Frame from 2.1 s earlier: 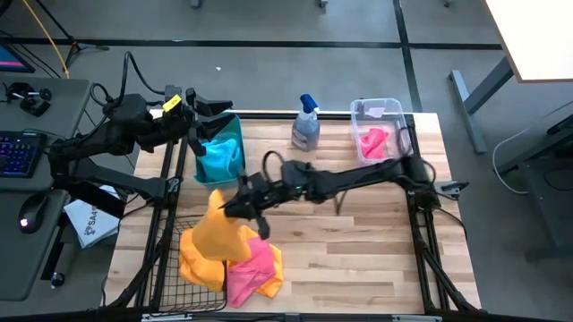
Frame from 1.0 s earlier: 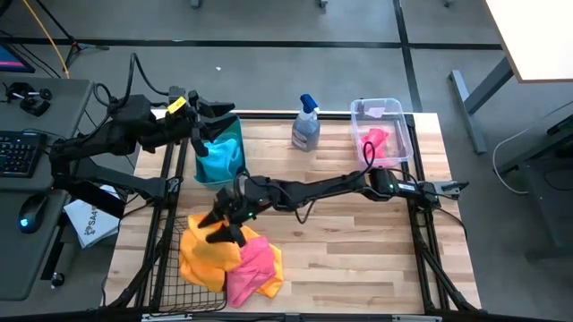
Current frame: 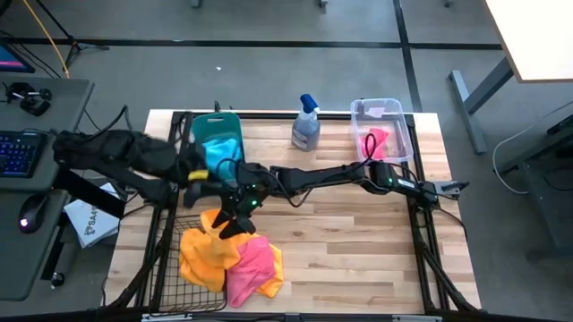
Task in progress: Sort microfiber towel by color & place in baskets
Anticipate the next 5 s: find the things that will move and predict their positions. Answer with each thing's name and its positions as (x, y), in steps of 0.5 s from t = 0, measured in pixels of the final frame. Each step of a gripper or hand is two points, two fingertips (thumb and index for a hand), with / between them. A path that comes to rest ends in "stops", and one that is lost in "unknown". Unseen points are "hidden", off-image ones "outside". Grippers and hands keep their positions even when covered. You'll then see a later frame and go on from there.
orange microfiber towel: (218, 241) (218, 240) (218, 240) (218, 240) (218, 240) (217, 239) (211, 238) (186, 247) (194, 257) stops
robot's left gripper: (226, 180)/(227, 189) (195, 216)/(197, 226) (207, 220)/(209, 233) (202, 216)/(203, 230) (206, 209)/(206, 223) (214, 212)/(214, 225) (194, 224)/(194, 225) (124, 252)/(124, 252) (189, 276)/(189, 276) (182, 249)/(182, 249) (182, 262)/(182, 263)
robot's right gripper: (218, 238)/(214, 227) (221, 231)/(217, 221) (221, 231)/(216, 222) (222, 232)/(217, 223) (222, 232)/(217, 223) (222, 232)/(217, 223) (229, 223)/(222, 216) (251, 201)/(241, 188) (262, 197)/(255, 181) (270, 199)/(263, 184) (301, 211)/(296, 196)

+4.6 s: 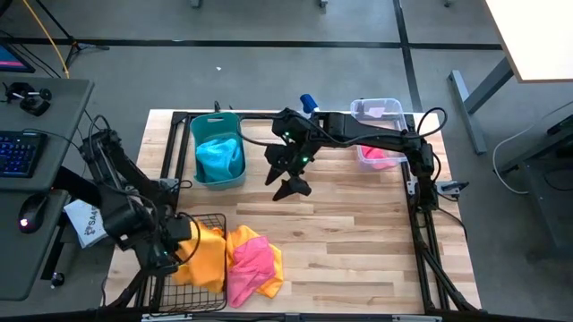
pink microfiber towel: (250, 270) (250, 270) (250, 270) (250, 270) (249, 270) (251, 267) (267, 249) (338, 166) (366, 139) (373, 137) (376, 141)
robot's left gripper: (179, 246)/(179, 246) (183, 260)/(183, 263) (196, 245)/(196, 257) (247, 186)/(252, 198) (249, 176)/(254, 190) (248, 178)/(253, 192) (248, 175)/(253, 189) (247, 172)/(254, 185) (250, 169)/(257, 182) (249, 176)/(255, 188) (248, 183)/(253, 195)
robot's right gripper: (274, 201)/(267, 186) (306, 214)/(303, 198) (340, 237)/(339, 220) (297, 260)/(294, 240) (266, 276)/(264, 255) (259, 280)/(257, 263) (271, 250)/(271, 250) (352, 159)/(352, 158) (399, 126)/(399, 126) (388, 129)/(388, 129) (373, 133)/(387, 133)

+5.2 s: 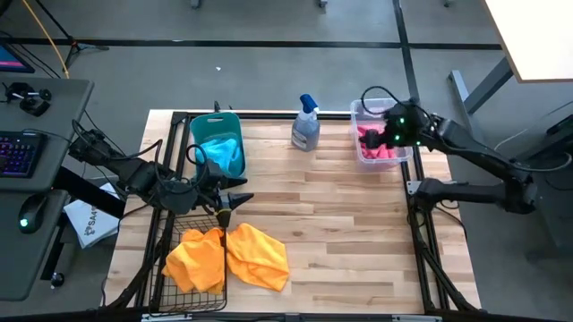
orange microfiber towel: (257, 257) (257, 257) (257, 257) (255, 256) (254, 244) (253, 228) (262, 244) (245, 251) (209, 247) (189, 251) (191, 262)
robot's left gripper: (248, 181)/(253, 194) (247, 177)/(253, 190) (247, 178)/(253, 190) (247, 178)/(253, 191) (247, 177)/(253, 190) (251, 185)/(251, 202) (264, 224)/(259, 238) (275, 256)/(268, 268) (239, 229)/(239, 229) (183, 256)/(183, 256) (203, 255)/(203, 256)
robot's right gripper: (358, 139)/(371, 138) (305, 222)/(310, 208) (281, 263)/(284, 244) (271, 269)/(271, 250) (281, 244)/(281, 243) (265, 216)/(265, 216) (271, 232)/(271, 232) (271, 237)/(271, 237) (288, 223)/(288, 204) (305, 215)/(309, 194) (304, 208)/(309, 188)

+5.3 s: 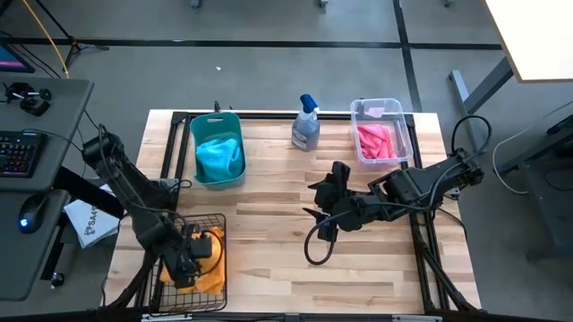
orange microfiber towel: (192, 266) (189, 271) (191, 277) stops
robot's left gripper: (201, 259)/(201, 266) (197, 266)/(190, 282) (221, 202)/(221, 218) (229, 168)/(229, 168) (223, 171)/(223, 171) (224, 174)/(224, 174) stops
robot's right gripper: (304, 208)/(309, 188) (304, 208)/(309, 188) (305, 211)/(309, 192) (308, 213)/(314, 194) (334, 216)/(339, 204) (352, 215)/(352, 214) (349, 219)/(349, 219) (338, 210)/(338, 210) (346, 187)/(346, 187) (360, 182)/(360, 182) (359, 183)/(359, 183)

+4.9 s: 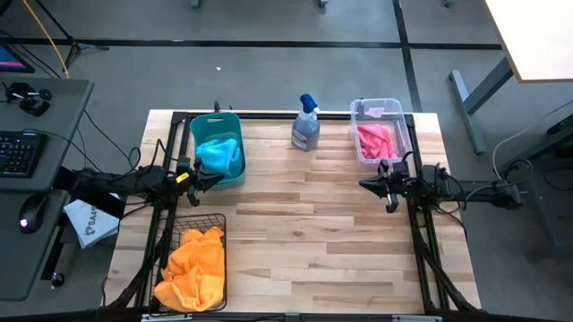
human hand: outside outside outside outside outside outside outside (1, 262)/(19, 242) (4, 219)/(24, 202) (11, 216)/(25, 200) (12, 213)/(27, 197)

